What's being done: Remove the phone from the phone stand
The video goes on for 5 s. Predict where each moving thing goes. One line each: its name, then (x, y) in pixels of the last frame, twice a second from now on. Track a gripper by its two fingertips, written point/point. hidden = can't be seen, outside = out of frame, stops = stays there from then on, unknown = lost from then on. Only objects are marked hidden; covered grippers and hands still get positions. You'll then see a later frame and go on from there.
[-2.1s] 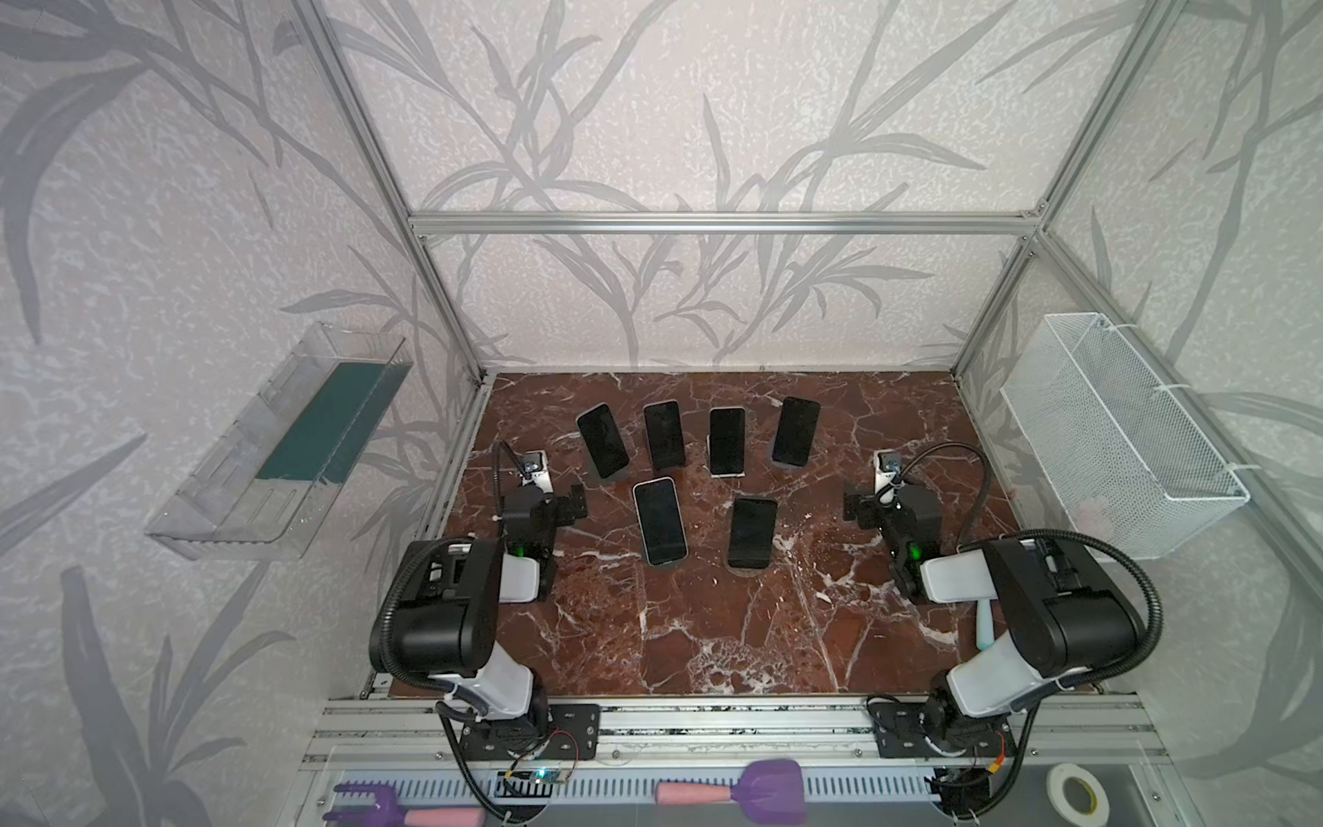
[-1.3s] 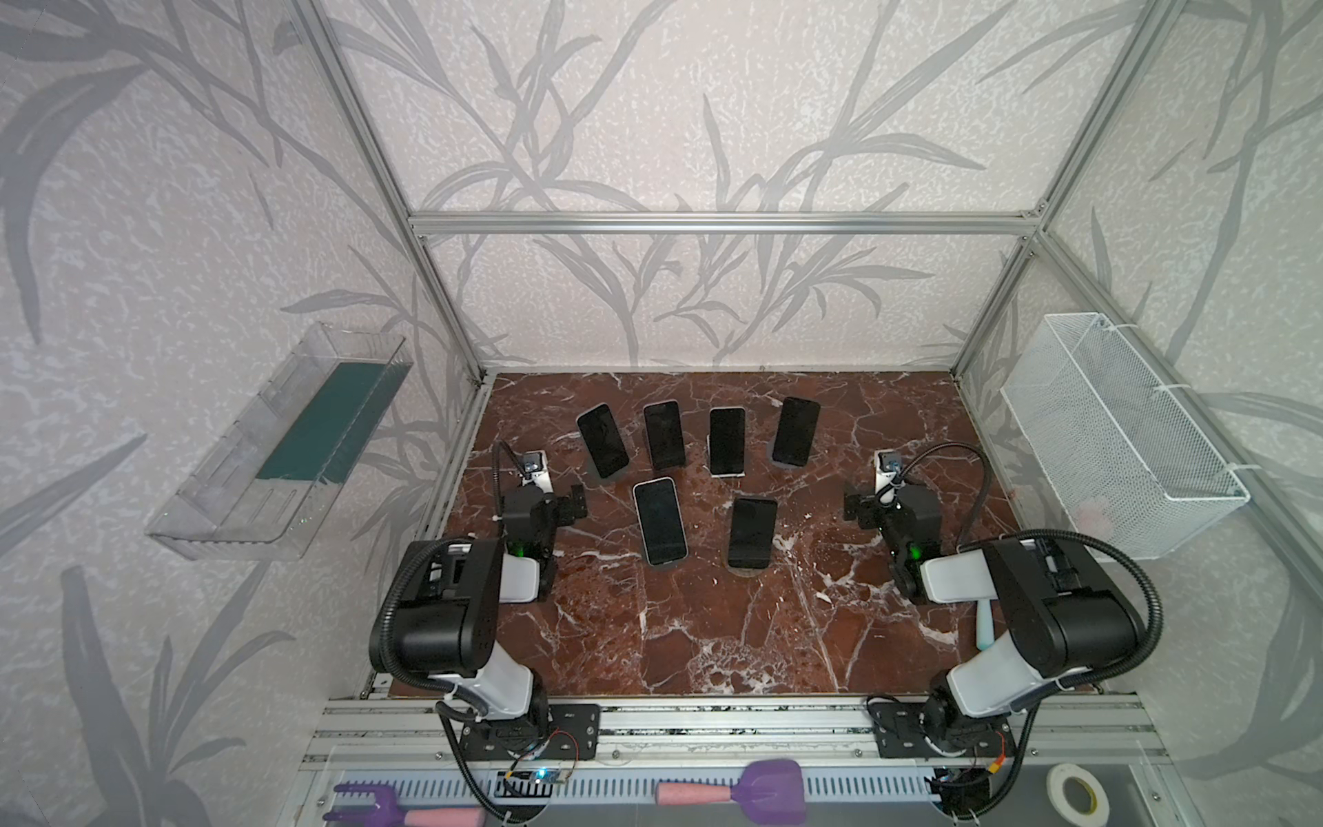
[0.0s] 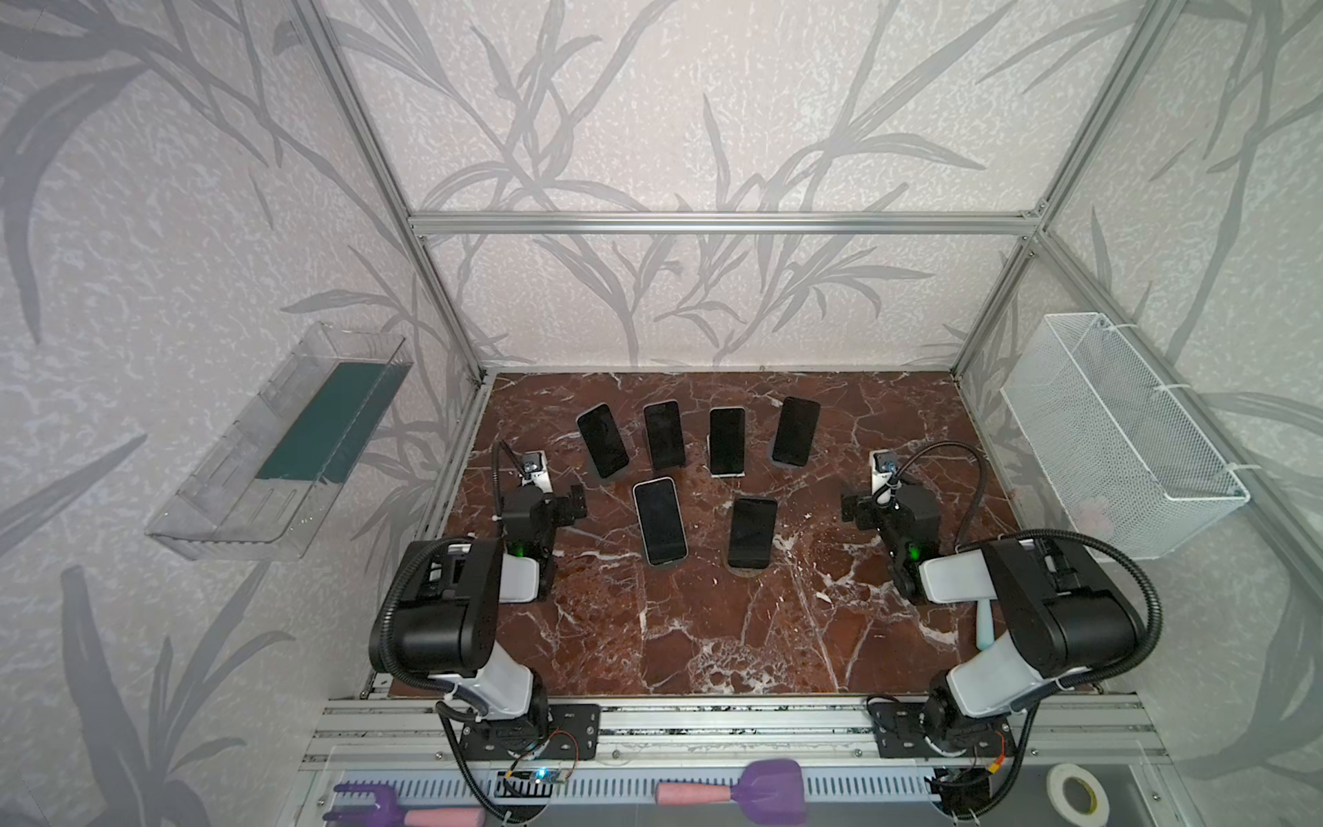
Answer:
robot's left gripper: (527, 482)/(576, 478) (527, 482)/(576, 478) (509, 435)/(564, 431) (485, 434)/(537, 407) (490, 413)/(540, 384) (532, 383)/(569, 356) (573, 404)/(604, 381) (596, 410)/(628, 391) (606, 406)/(631, 385) (616, 409)/(638, 386) (619, 410)/(641, 388)
robot's right gripper: (845, 483)/(893, 476) (846, 482)/(894, 476) (870, 417)/(926, 418) (899, 445)/(945, 472) (925, 445)/(965, 483) (910, 462)/(948, 489) (855, 447)/(897, 457) (786, 453)/(839, 454) (749, 474)/(807, 480) (735, 482)/(791, 491) (727, 493)/(781, 500)

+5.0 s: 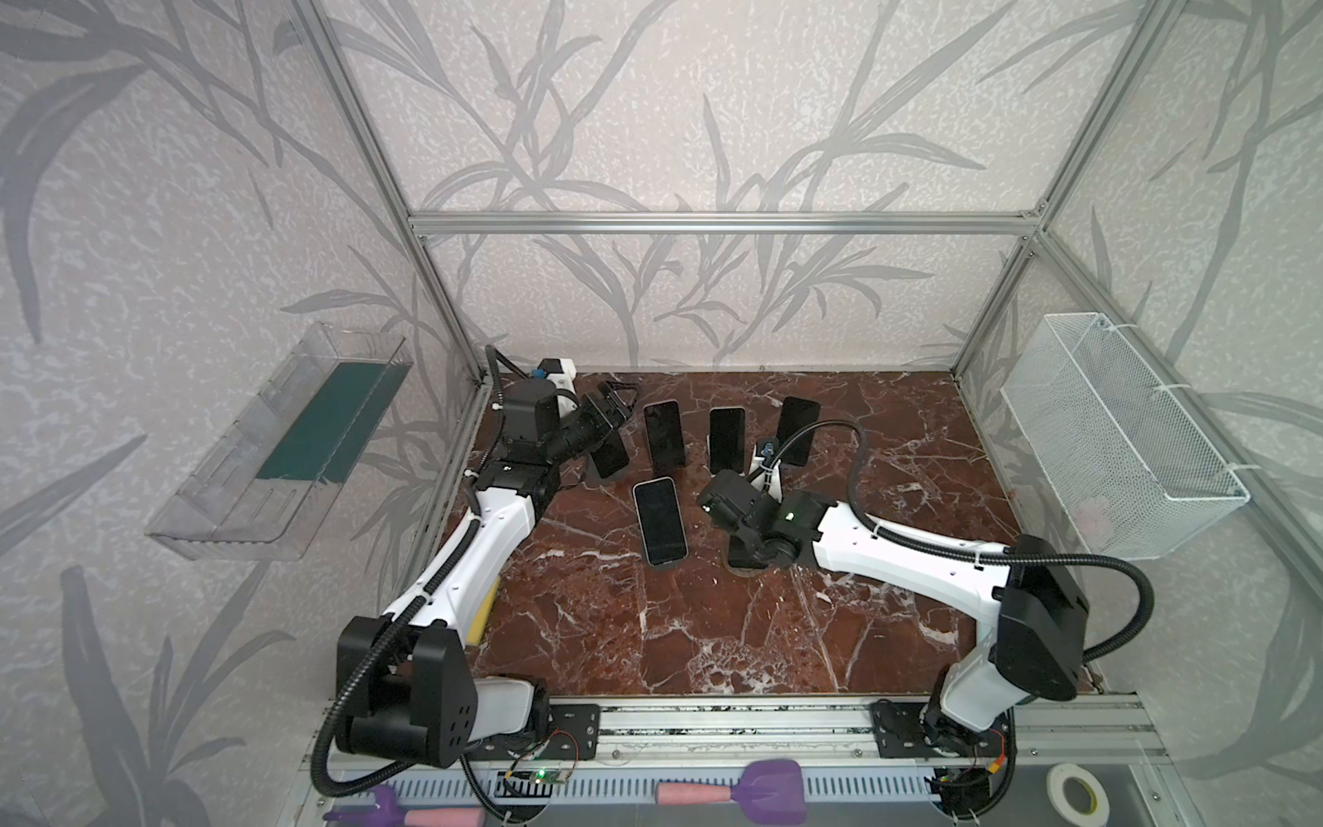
black phone: (752, 531) (752, 531) (752, 530) (754, 526) (764, 520) (786, 509) (819, 509) (850, 508) (850, 508) (855, 514) (864, 518)
robot's right gripper: (726, 494)/(780, 501) (729, 499)/(774, 506) (733, 502)/(772, 506) (734, 497)/(774, 499) (747, 491)/(787, 492) (770, 480)/(810, 481) (818, 475)/(856, 478) (833, 478)/(871, 479) (829, 478)/(864, 477) (836, 491)/(871, 490) (839, 492)/(873, 489)

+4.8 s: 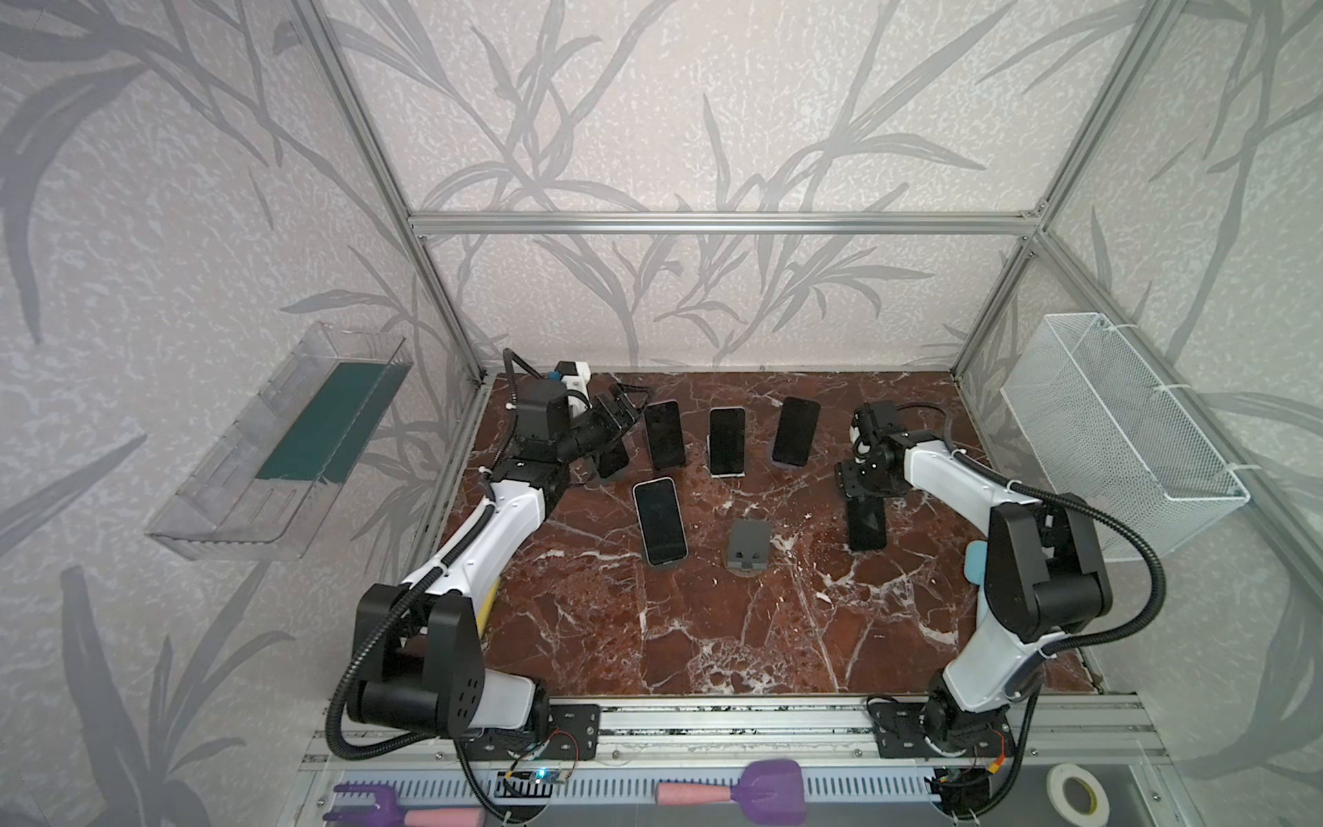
robot's left gripper: (634, 413)/(653, 391) (634, 413)/(653, 392) (633, 413)/(652, 392) (632, 413)/(651, 392) (631, 413)/(651, 391) (631, 413)/(650, 391) (615, 406)/(633, 384) (631, 410)/(650, 390) (657, 431)/(680, 414) (654, 441)/(680, 425) (657, 444)/(686, 430)
robot's right gripper: (840, 488)/(875, 486) (838, 497)/(872, 495) (836, 502)/(869, 500) (833, 490)/(866, 489) (832, 479)/(866, 479) (833, 476)/(870, 476) (853, 436)/(901, 442) (831, 477)/(880, 480) (834, 525)/(880, 525) (770, 535)/(823, 525) (751, 531)/(801, 523)

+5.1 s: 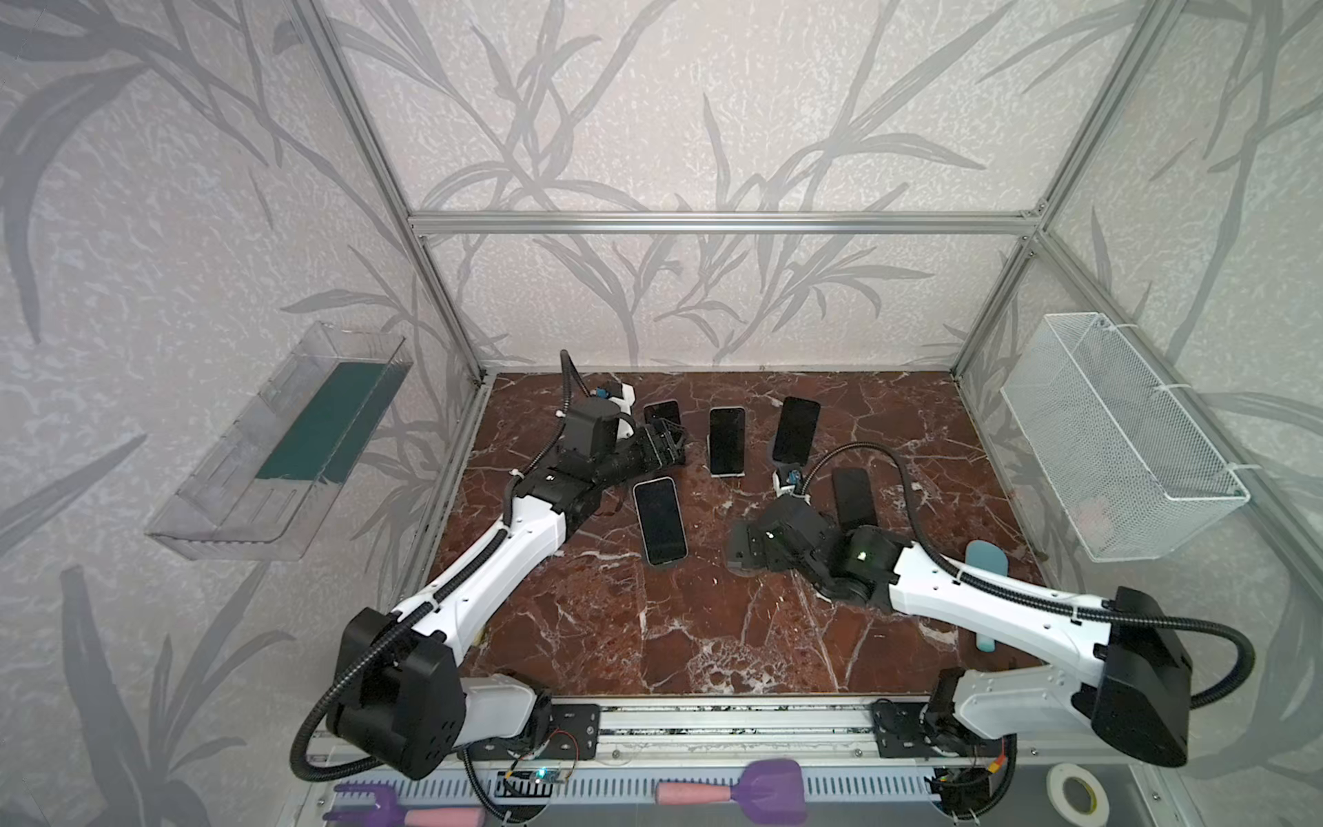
grey phone stand: (748, 546) (748, 546) (748, 546) (748, 546) (745, 547) (754, 544) (787, 529) (830, 481) (858, 409) (852, 400) (846, 411)
robot's right gripper: (751, 530)/(802, 522) (750, 526)/(803, 518) (732, 533)/(783, 523) (726, 514)/(776, 516) (729, 522)/(767, 525) (736, 522)/(772, 521) (762, 518)/(798, 512) (845, 468)/(883, 468) (859, 387)/(894, 389) (847, 383)/(877, 384) (830, 395)/(858, 394)

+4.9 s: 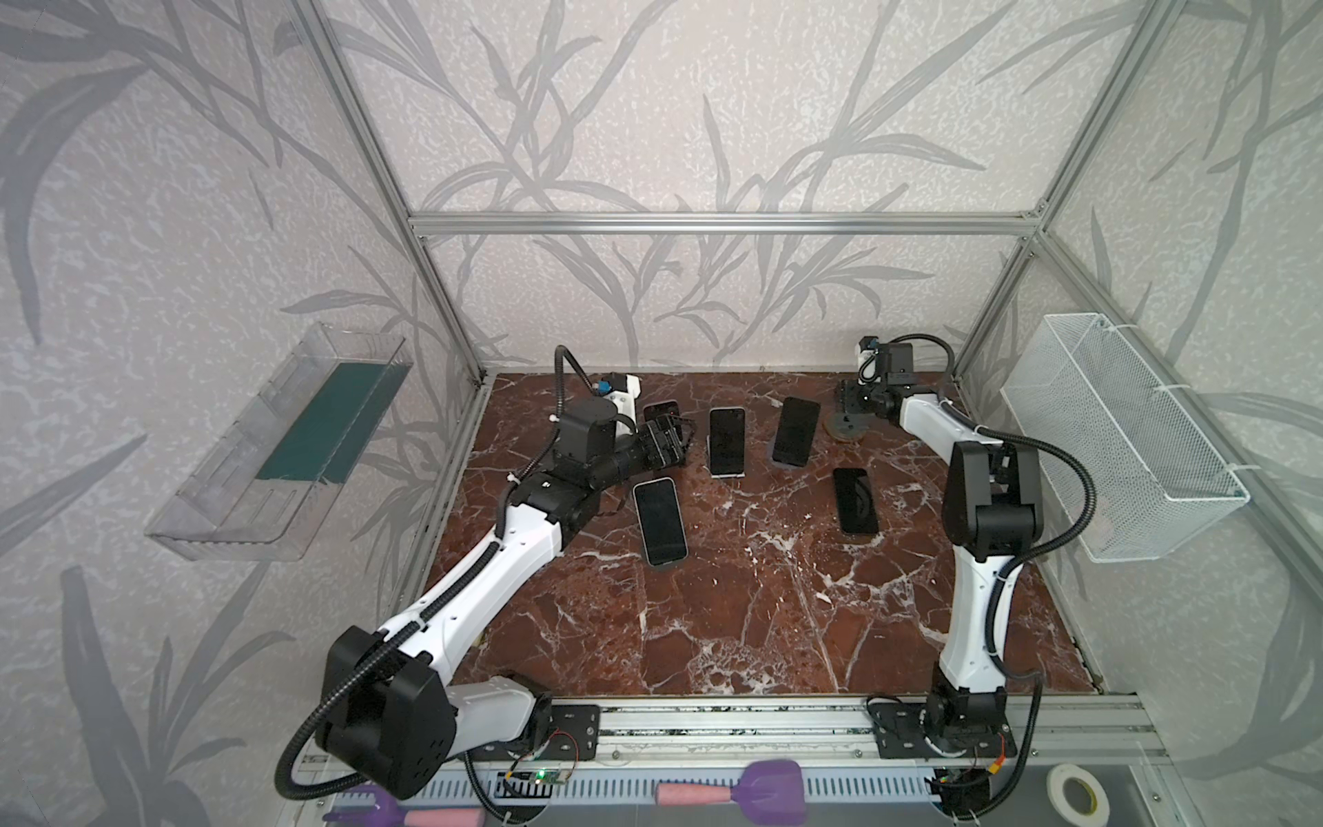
robot's left gripper: (668, 433)/(697, 424) (671, 434)/(699, 425) (672, 435)/(700, 425) (668, 431)/(695, 420) (661, 435)/(696, 419) (644, 439)/(681, 420) (633, 432)/(665, 411) (621, 424)/(648, 400) (628, 422)/(653, 399) stops
robot's right gripper: (834, 393)/(862, 392) (826, 396)/(866, 395) (856, 367)/(904, 376) (812, 469)/(865, 472) (819, 489)/(866, 491) (808, 477)/(854, 482) (782, 415)/(833, 425) (782, 395)/(830, 409) (783, 396)/(829, 408) (777, 403)/(822, 413) (781, 406)/(815, 413)

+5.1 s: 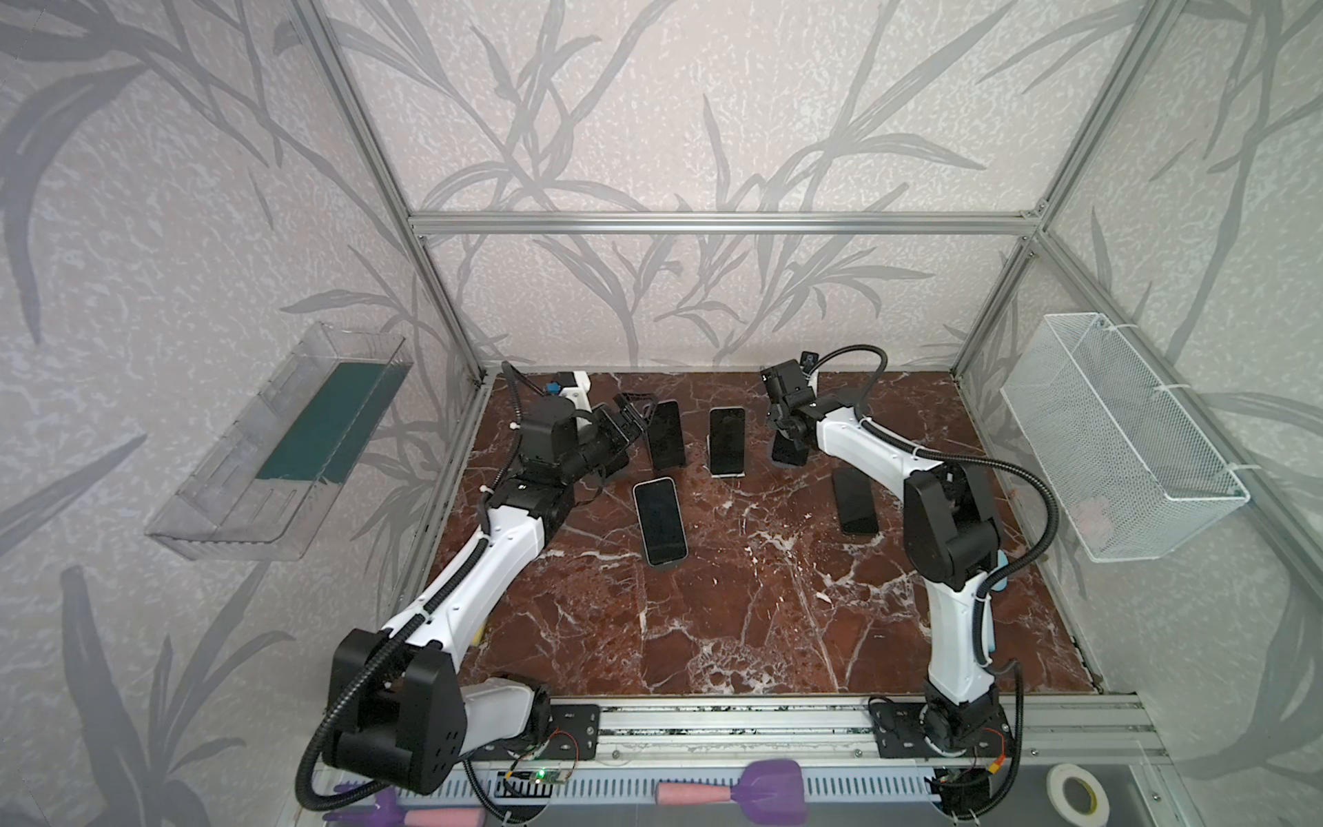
black phone: (796, 430) (796, 434) (796, 426) (806, 460) (814, 494) (812, 509) stops
robot's left gripper: (632, 421)/(656, 397) (633, 421)/(657, 398) (634, 421)/(658, 398) (660, 430)/(685, 410) (692, 452)/(720, 436) stops
robot's right gripper: (781, 406)/(814, 413) (782, 411)/(816, 416) (783, 401)/(819, 405) (808, 433)/(847, 436) (817, 475)/(855, 475) (792, 485)/(826, 483) (797, 488)/(830, 488) stops

